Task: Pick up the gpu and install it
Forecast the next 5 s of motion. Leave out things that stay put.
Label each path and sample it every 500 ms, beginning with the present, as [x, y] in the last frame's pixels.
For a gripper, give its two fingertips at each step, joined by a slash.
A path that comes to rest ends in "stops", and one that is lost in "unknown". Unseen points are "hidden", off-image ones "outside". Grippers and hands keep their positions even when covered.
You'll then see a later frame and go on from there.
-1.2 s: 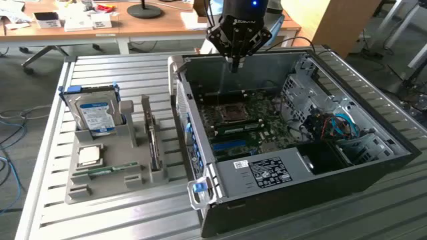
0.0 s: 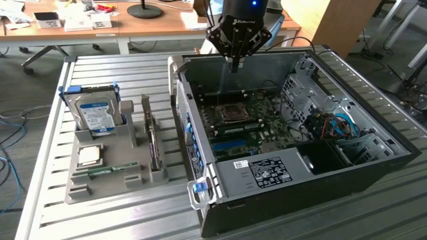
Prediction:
gripper: [232, 70]/[232, 70] [230, 71]/[230, 71] [228, 71]/[228, 71] [224, 71]/[224, 71] [220, 72]/[220, 72] [216, 72]/[215, 72] [210, 73]/[210, 73] [204, 73]/[203, 73] [197, 74]/[196, 74] [189, 75]/[189, 75] [182, 75]/[182, 75]

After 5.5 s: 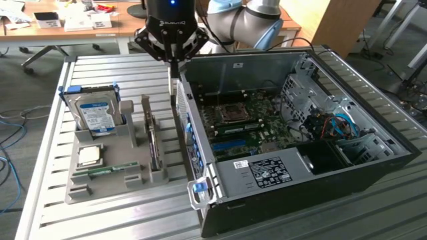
gripper: [175, 76]/[174, 76] [167, 77]/[166, 77] [158, 78]/[158, 78] [149, 79]/[149, 79] [145, 79]/[144, 79] [144, 79]/[144, 79] [144, 79]/[143, 79] [141, 79]/[141, 79] [137, 80]/[137, 80] [132, 80]/[132, 80] [129, 80]/[129, 80]

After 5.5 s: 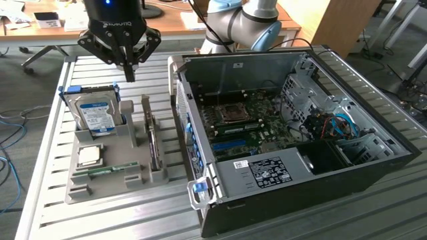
gripper: [131, 80]/[131, 80] [131, 81]/[131, 81] [131, 85]/[131, 85] [132, 88]/[131, 88] [132, 90]/[132, 90] [132, 91]/[132, 91] [133, 91]/[132, 91] [134, 92]/[134, 92] [135, 94]/[135, 94] [136, 96]/[136, 96] [138, 97]/[137, 97]

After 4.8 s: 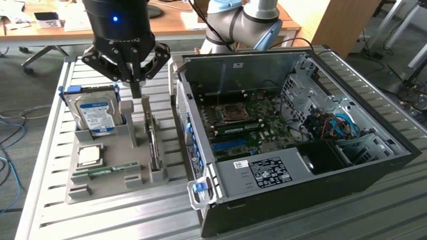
gripper: [137, 96]/[137, 96] [138, 99]/[138, 99] [138, 100]/[138, 100] [138, 100]/[138, 100] [138, 100]/[138, 100] [138, 100]/[138, 100] [142, 100]/[134, 100] [146, 99]/[130, 100] [146, 99]/[130, 101] [146, 101]/[131, 103] [146, 104]/[131, 105]

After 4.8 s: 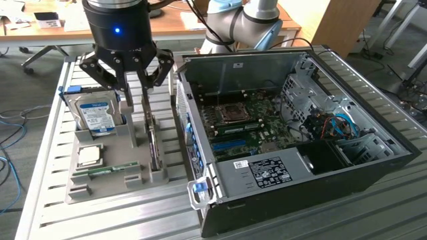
gripper: [146, 103]/[131, 104] [146, 105]/[132, 107] [147, 108]/[132, 109] [147, 109]/[132, 110] [147, 109]/[132, 110] [147, 110]/[133, 111] [147, 112]/[133, 113] [148, 113]/[133, 115] [148, 115]/[134, 116] stops

